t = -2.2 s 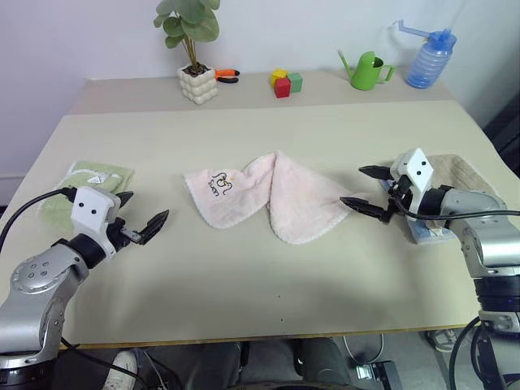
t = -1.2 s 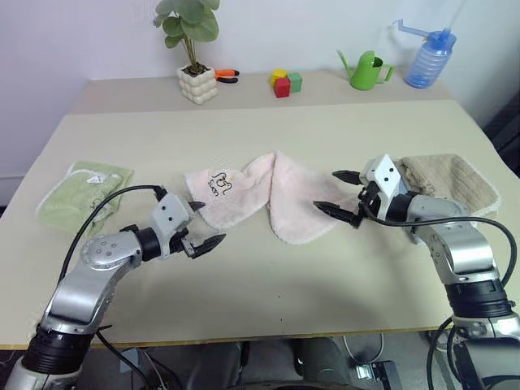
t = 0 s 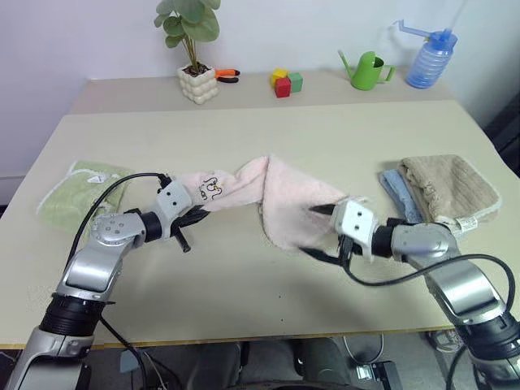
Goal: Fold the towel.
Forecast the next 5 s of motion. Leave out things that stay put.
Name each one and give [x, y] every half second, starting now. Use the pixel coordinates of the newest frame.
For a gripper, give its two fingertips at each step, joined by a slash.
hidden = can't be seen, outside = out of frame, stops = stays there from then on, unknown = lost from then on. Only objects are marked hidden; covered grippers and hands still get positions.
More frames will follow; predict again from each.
pink towel: [274, 197] [273, 196] [272, 195] [262, 155] [246, 91] [242, 101] [248, 138] [254, 175] [257, 189] stops
left gripper: [207, 209]/[210, 211] [208, 211]/[211, 214] [209, 210]/[212, 213] [173, 153]/[177, 155] [111, 56]/[117, 58] [110, 82]/[116, 83] [134, 123]/[140, 125] [158, 164]/[164, 166] [173, 180]/[179, 182] [179, 181]/[185, 183] [175, 178]/[182, 180]
right gripper: [309, 209]/[298, 248] [297, 212]/[293, 251] [289, 208]/[286, 238] [312, 160]/[310, 180] [356, 81]/[353, 93] [354, 97]/[350, 106] [328, 143]/[323, 161] [301, 189]/[296, 215] [312, 201]/[305, 227] [337, 195]/[331, 210] [335, 192]/[333, 196]

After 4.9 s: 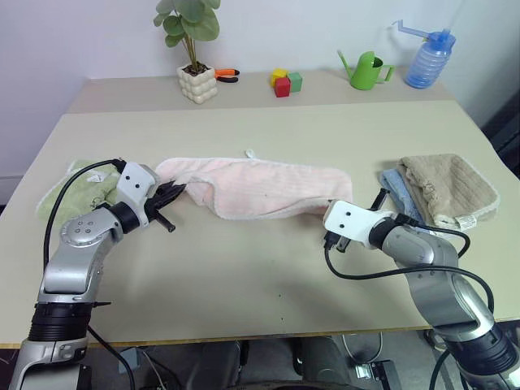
pink towel: [259, 187] [250, 160] [243, 161] [245, 210] [243, 206] [239, 204] [236, 203] [236, 202] [236, 202] [241, 202] [255, 201]
left gripper: [180, 183]/[187, 184] [147, 150]/[153, 152] [125, 169]/[130, 171] [134, 227]/[140, 230] [141, 208]/[146, 210] [142, 198]/[154, 207] [137, 188]/[149, 196] [143, 182]/[150, 184] [202, 192]/[216, 209] [233, 201]/[248, 224] [233, 204]/[249, 226]
right gripper: [329, 201]/[327, 205] [352, 147]/[350, 152] [361, 153]/[361, 159] [356, 206]/[356, 212] [337, 181]/[336, 186] [329, 166]/[325, 181] [347, 158]/[331, 183] [365, 163]/[340, 186] [339, 197]/[330, 199] [338, 199]/[335, 194] [348, 189]/[345, 185]

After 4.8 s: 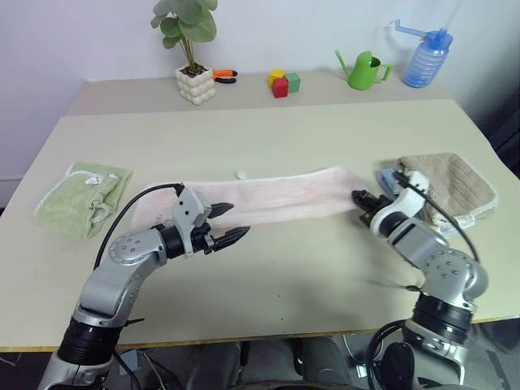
pink towel: [249, 202] [264, 200] [255, 202] [252, 203] [252, 203] [252, 203] [250, 202] [244, 201] [203, 189] [232, 196] [244, 200]
left gripper: [234, 206]/[250, 227] [231, 202]/[247, 223] [230, 206]/[246, 226] [218, 212]/[237, 226] [196, 223]/[218, 227] [174, 234]/[199, 228] [175, 223]/[186, 216] [175, 206]/[180, 200] [134, 168]/[136, 164] [226, 194]/[230, 193] [258, 203]/[263, 206]
right gripper: [354, 196]/[352, 192] [339, 178]/[336, 175] [293, 194]/[286, 201] [277, 192]/[261, 213] [280, 181]/[263, 209] [283, 170]/[264, 204] [279, 165]/[261, 200] [275, 169]/[256, 205] [284, 169]/[262, 203] [290, 171]/[270, 203] [288, 174]/[271, 200]

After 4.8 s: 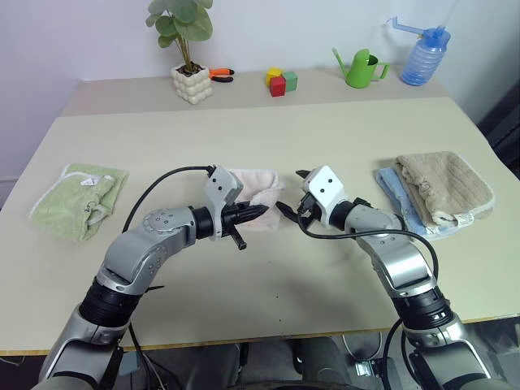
pink towel: [244, 200] [243, 201] [242, 201] [243, 202] [243, 202] [244, 202] [253, 202] [153, 127] [78, 171] [65, 188] [66, 189]
left gripper: [264, 206]/[269, 207] [248, 199]/[255, 203] [232, 192]/[241, 199] [224, 188]/[234, 196] [187, 183]/[209, 189] [194, 196]/[213, 192] [231, 207]/[235, 202] [134, 132]/[135, 129] [78, 186]/[78, 182] [36, 181]/[64, 172] [84, 154]/[128, 157]
right gripper: [295, 171]/[275, 202] [278, 178]/[265, 197] [262, 184]/[256, 192] [264, 193]/[260, 199] [281, 180]/[267, 202] [284, 182]/[267, 217] [279, 187]/[264, 224] [275, 189]/[261, 227] [271, 192]/[258, 231] [290, 177]/[272, 210] [317, 159]/[294, 186]

